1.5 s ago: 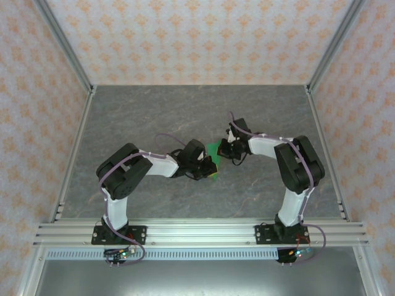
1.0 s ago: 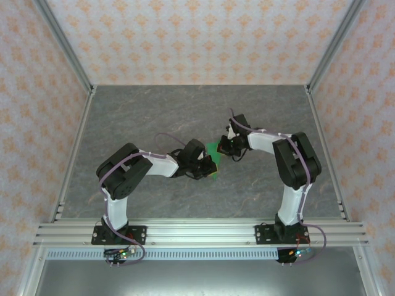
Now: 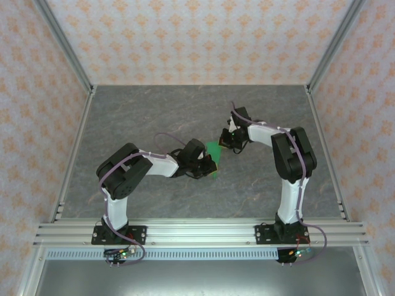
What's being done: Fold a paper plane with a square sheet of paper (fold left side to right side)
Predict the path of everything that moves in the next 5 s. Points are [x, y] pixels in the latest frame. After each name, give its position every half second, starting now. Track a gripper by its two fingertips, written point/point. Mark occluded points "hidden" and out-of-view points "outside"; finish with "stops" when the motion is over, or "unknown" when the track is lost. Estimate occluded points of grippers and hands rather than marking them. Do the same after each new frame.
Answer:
robot's left gripper: [216, 171]/[216, 171] [216, 171]/[216, 171] [216, 171]/[216, 171] [216, 171]/[216, 171] [215, 171]/[215, 171] [221, 165]/[221, 165] [220, 171]/[220, 171] [217, 176]/[217, 176] [217, 176]/[217, 176] [217, 177]/[217, 177] [216, 179]/[216, 179]
robot's right gripper: [221, 145]/[221, 145] [224, 139]/[224, 139] [230, 132]/[230, 132] [215, 147]/[215, 147] [216, 150]/[216, 150] stops

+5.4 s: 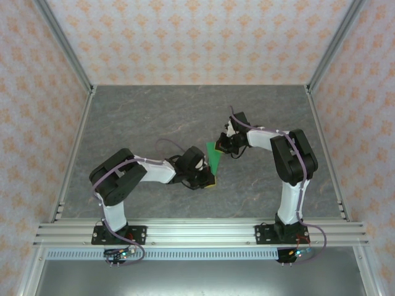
green folded paper: [215, 155] [215, 155] [215, 155] [215, 155] [215, 155] [215, 155] [214, 154] [205, 153] [210, 157] [214, 160] [214, 160]
robot's left gripper: [215, 184]/[215, 184] [219, 165]/[219, 165] [218, 173]/[218, 172] [216, 183]/[216, 183] [206, 168]/[207, 168] [171, 142]/[185, 140] [162, 144]/[177, 141] [159, 144]/[175, 141] [157, 144]/[174, 141] [156, 144]/[174, 141] [154, 144]/[171, 140]
robot's right gripper: [216, 150]/[216, 150] [216, 150]/[216, 150] [216, 150]/[216, 150] [216, 150]/[216, 150] [216, 139]/[223, 141] [212, 144]/[227, 146] [218, 158]/[219, 158] [208, 151]/[208, 151] [213, 163]/[217, 164] [214, 155]/[224, 155] [208, 165]/[218, 165]

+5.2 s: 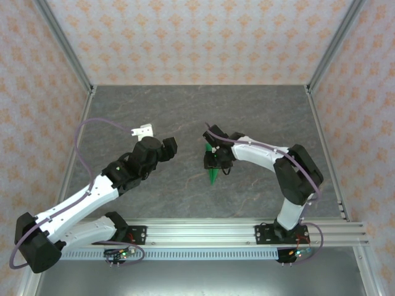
green folded paper: [214, 160] [215, 150] [216, 140] [217, 131] [219, 129] [219, 129] stops
robot's left gripper: [153, 144]/[171, 140] [153, 143]/[171, 140] [146, 144]/[168, 139] [138, 144]/[163, 142] [139, 144]/[163, 143] [142, 144]/[166, 144] [142, 144]/[167, 144] [146, 139]/[170, 140] [128, 135]/[152, 131] [99, 143]/[123, 134] [111, 143]/[133, 139]
robot's right gripper: [209, 166]/[217, 166] [210, 168]/[216, 168] [212, 164]/[212, 164] [218, 135]/[218, 135] [219, 137]/[219, 137] [218, 139]/[220, 139] [217, 139]/[220, 139] [217, 137]/[221, 137] [223, 130]/[235, 128] [266, 132]/[289, 138] [275, 140]/[296, 148]

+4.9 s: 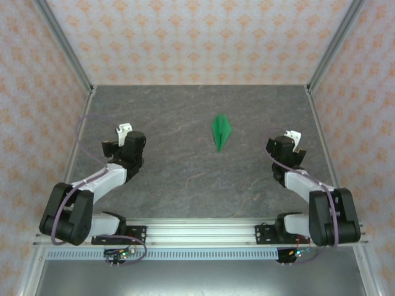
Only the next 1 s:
robot's left gripper: [108, 142]/[130, 138] [116, 143]/[138, 140] [115, 138]/[137, 135]
robot's right gripper: [276, 142]/[298, 150] [268, 139]/[289, 145] [269, 136]/[289, 141]

